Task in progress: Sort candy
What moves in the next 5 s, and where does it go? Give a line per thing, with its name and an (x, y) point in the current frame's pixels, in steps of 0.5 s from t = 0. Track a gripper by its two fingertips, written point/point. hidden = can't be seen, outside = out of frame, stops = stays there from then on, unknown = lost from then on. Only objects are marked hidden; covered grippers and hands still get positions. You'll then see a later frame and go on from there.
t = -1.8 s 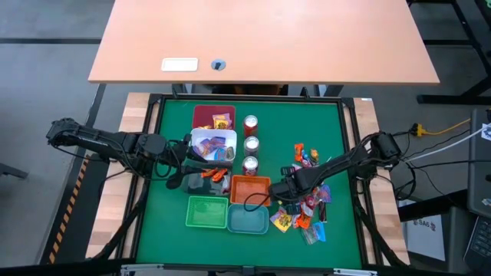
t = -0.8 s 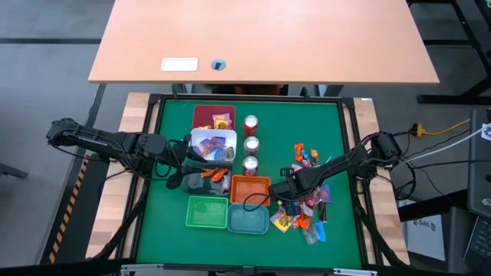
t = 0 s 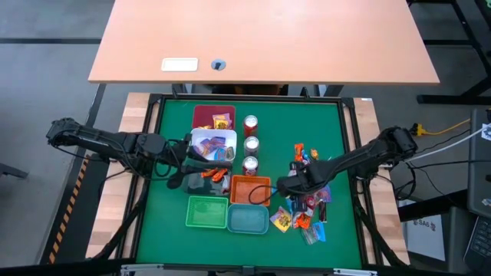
blue lollipop: hidden (273, 180) (255, 168) (240, 158) (234, 157) (233, 157) (230, 160) (228, 162) (224, 169) (214, 195) (210, 205)
robot's left gripper: (208, 163)/(206, 171) (224, 165)/(223, 173) (234, 166)/(233, 175) (234, 157)/(233, 166) (234, 155)/(233, 164) (234, 156)/(233, 163) (233, 157)/(233, 162) (233, 160)/(233, 160) (227, 178)/(227, 178) (210, 205)/(210, 205) (207, 207)/(206, 209)
robot's right gripper: (291, 190)/(291, 190) (282, 182)/(282, 182) (256, 168)/(256, 168) (239, 160)/(239, 160) (234, 162)/(234, 162) (233, 160)/(233, 160) (231, 161)/(231, 161) (231, 161)/(231, 161) (251, 162)/(252, 153) (285, 162)/(287, 153) (294, 147)/(299, 140)

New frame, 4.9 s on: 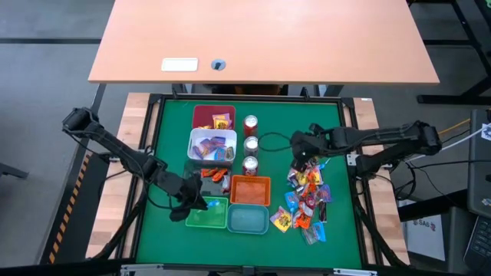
orange wrapped candy: hidden hidden (299, 152) (299, 153) (299, 153) (301, 151) (299, 148) hidden (218, 166) (212, 170) (208, 172)
robot's right gripper: (294, 150)/(298, 143) (296, 140)/(302, 135) (296, 149)/(301, 144) (295, 155)/(300, 150) (296, 155)/(299, 152) (301, 153)/(303, 150) (297, 144)/(299, 141) (257, 147)/(258, 144) (221, 168)/(221, 164) (215, 172)/(215, 168) (215, 172)/(215, 168)

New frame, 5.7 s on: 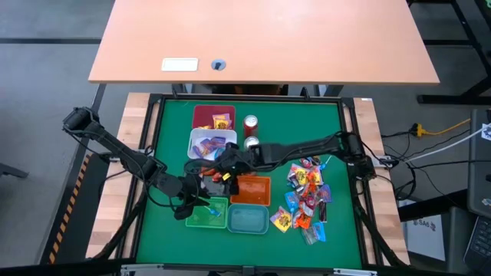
blue lollipop: (308, 157) hidden hidden hidden hidden hidden hidden hidden (285, 139) (253, 125) (233, 138)
robot's left gripper: (209, 199)/(209, 204) (210, 199)/(209, 204) (211, 196)/(210, 202) (211, 197)/(210, 202) (211, 197)/(210, 202) (211, 197)/(210, 202) (211, 197)/(210, 202) (211, 197)/(211, 202) (217, 184)/(218, 190) (225, 163)/(226, 169) (227, 151)/(229, 157)
robot's right gripper: (218, 178)/(219, 166) (261, 174)/(261, 161) (292, 161)/(296, 149) (305, 155)/(312, 148) (301, 153)/(308, 148) (301, 154)/(305, 151) (303, 153)/(303, 153) (297, 149)/(297, 149) (276, 126)/(276, 126) (248, 115)/(248, 115) (229, 135)/(229, 135)

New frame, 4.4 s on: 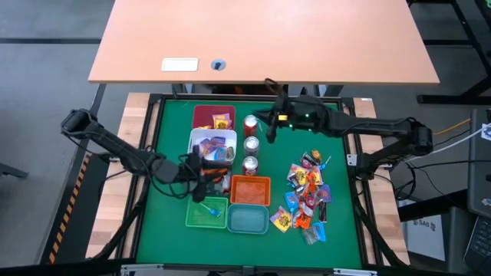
blue lollipop: (258, 122) (234, 136) (227, 143) (226, 143) (226, 143) (226, 144) (226, 150) (227, 178) (209, 209) (215, 209) (214, 208)
robot's left gripper: (223, 167)/(224, 173) (227, 151)/(228, 157) (228, 149)/(229, 155) (228, 145)/(230, 150) (230, 148)/(230, 152) (230, 150)/(230, 150) (230, 150)/(230, 150) (226, 181)/(226, 181) (204, 212)/(204, 212) (201, 207)/(201, 211) (204, 203)/(203, 209)
robot's right gripper: (252, 114)/(252, 113) (231, 133)/(231, 133) (225, 139)/(225, 139) (225, 141)/(225, 141) (225, 141)/(225, 141) (225, 142)/(225, 141) (225, 143)/(225, 140) (242, 145)/(243, 135) (270, 158)/(271, 150) (293, 170)/(295, 163) (302, 186)/(304, 179)

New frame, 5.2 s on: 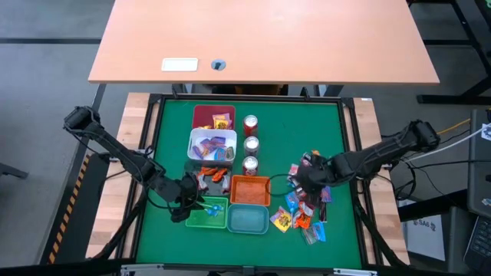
red and silver wrapped candy: (302, 195) (302, 195) (302, 195) (302, 195) (302, 195) (301, 196) (301, 196) (300, 197) (292, 195) (275, 192) (244, 185)
robot's left gripper: (204, 202)/(204, 208) (204, 202)/(204, 208) (205, 202)/(204, 207) (206, 200)/(206, 206) (206, 200)/(206, 205) (206, 200)/(206, 205) (207, 198)/(207, 204) (207, 198)/(207, 204) (207, 198)/(207, 204) (208, 196)/(208, 202) (213, 195)/(212, 202)
robot's right gripper: (305, 188)/(306, 180) (309, 190)/(310, 182) (308, 187)/(308, 187) (308, 188)/(308, 187) (309, 190)/(309, 189) (308, 194)/(309, 186) (305, 195)/(305, 187) (305, 192)/(305, 192) (302, 193)/(302, 192) (278, 186)/(278, 186) (242, 177)/(242, 177)

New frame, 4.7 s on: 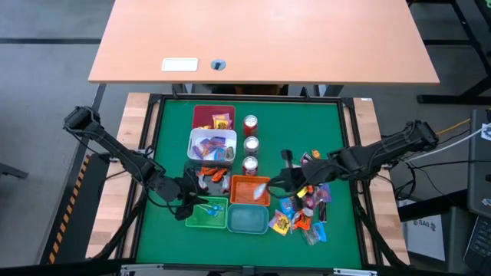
red and silver wrapped candy: (260, 191) (236, 182) (218, 177) (214, 183) stops
yellow and purple candy packet: hidden hidden (297, 174) (297, 174) (297, 174) (297, 174) (297, 174) (296, 174) (296, 174) (286, 158) (263, 148)
robot's left gripper: (208, 195)/(208, 202) (216, 196)/(214, 203) (218, 196)/(216, 203) (218, 192)/(217, 199) (226, 161)/(227, 168) (231, 144)/(232, 150) stops
robot's right gripper: (265, 184)/(265, 184) (234, 175)/(234, 175) (225, 172)/(225, 171) (231, 171)/(231, 162) (271, 161)/(272, 152) (300, 166)/(301, 159) (299, 177)/(299, 170) (301, 180)/(302, 173) (301, 177)/(301, 177) (293, 161)/(293, 161) (262, 144)/(262, 144)

